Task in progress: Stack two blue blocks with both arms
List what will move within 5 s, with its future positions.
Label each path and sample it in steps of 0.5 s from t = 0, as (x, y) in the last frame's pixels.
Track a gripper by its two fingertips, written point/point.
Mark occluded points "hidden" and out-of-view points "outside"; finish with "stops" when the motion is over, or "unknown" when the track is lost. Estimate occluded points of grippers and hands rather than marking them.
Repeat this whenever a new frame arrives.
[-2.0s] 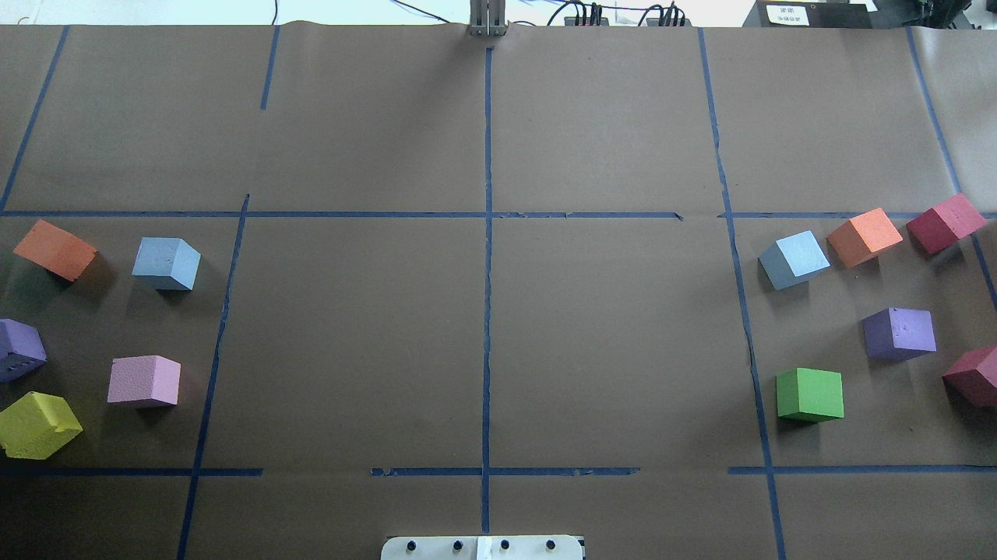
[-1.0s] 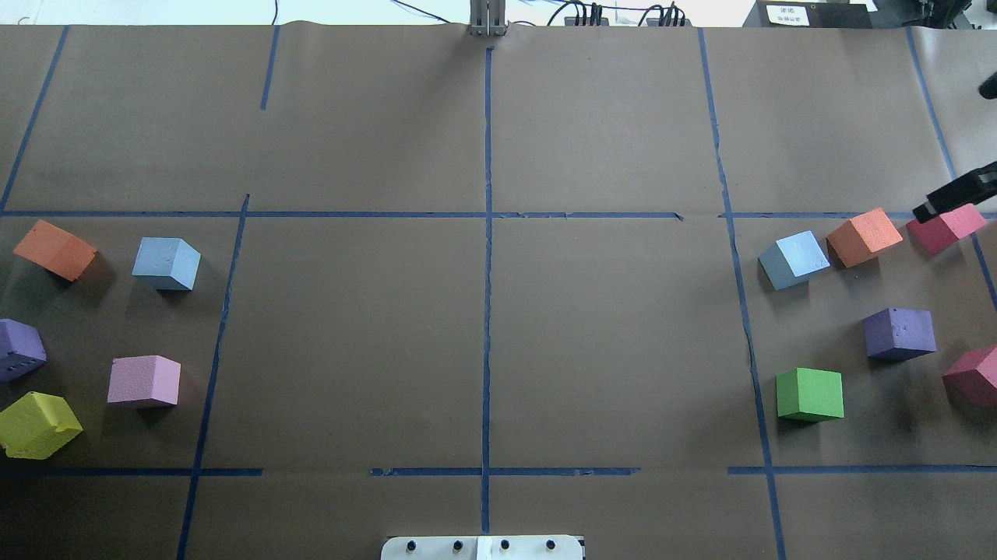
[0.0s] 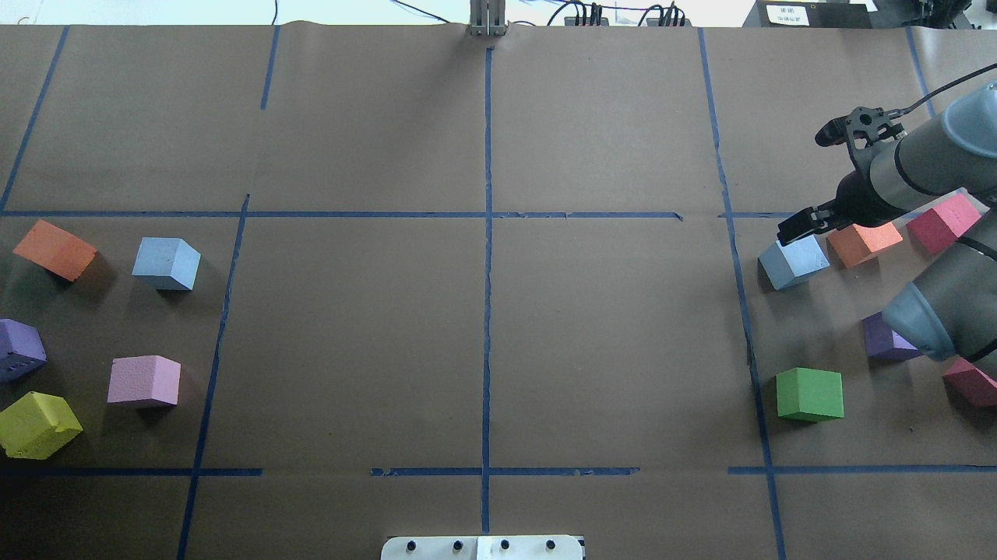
light blue block: (795, 260) (795, 260) (789, 259) (673, 244) (558, 230) (463, 245) (468, 254) (480, 255) stops
robot's right gripper: (781, 240)/(832, 225) (778, 262)/(828, 246) (777, 276)/(815, 264) (716, 255)/(748, 249) (547, 230)/(582, 233) (448, 252)/(483, 256) (455, 261)/(489, 264) (460, 262)/(503, 264) (451, 226)/(511, 231) (557, 168)/(621, 168) (779, 158)/(837, 142)

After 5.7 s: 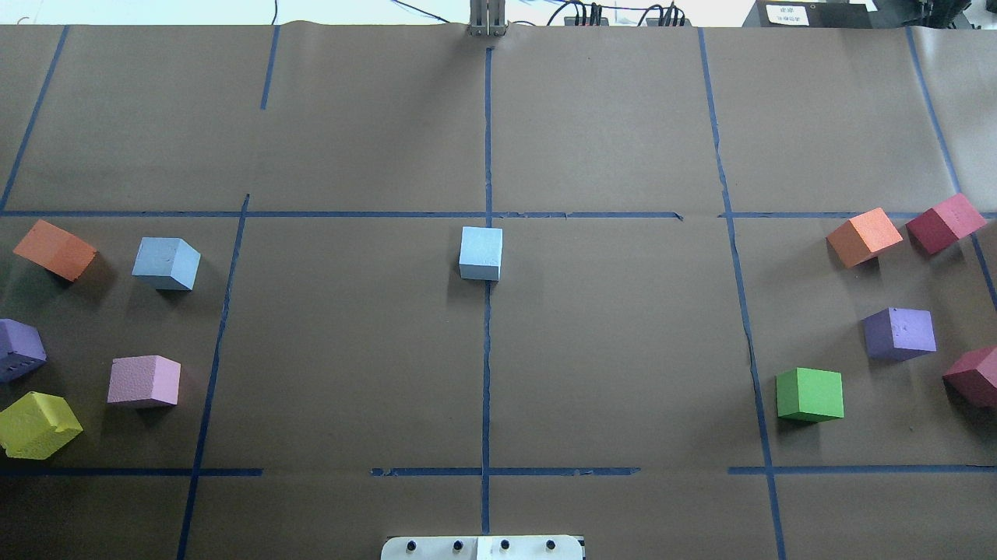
light blue block: (167, 263) (167, 263) (167, 263) (167, 263) (170, 262) (197, 254) (288, 228) (431, 232) (480, 230) (480, 237) (481, 240)
robot's left gripper: outside (14, 220)/(65, 233) (110, 240)/(162, 248) (127, 255)/(179, 261) (142, 269)/(192, 273) (176, 261)/(206, 263) (279, 233)/(309, 233) (417, 236)/(450, 237) (465, 232)/(499, 234) (467, 241)/(501, 245) (463, 243)/(505, 247)

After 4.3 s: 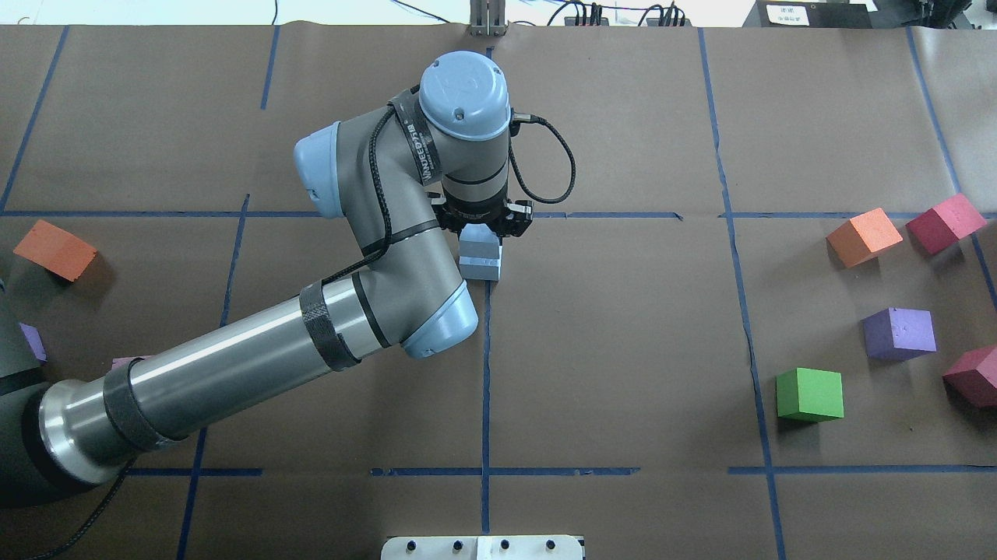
robot's left gripper: (466, 236)/(499, 240) (467, 244)/(502, 247) (454, 235)/(512, 240) (414, 204)/(478, 205) (210, 180)/(271, 195) outside outside outside outside stops

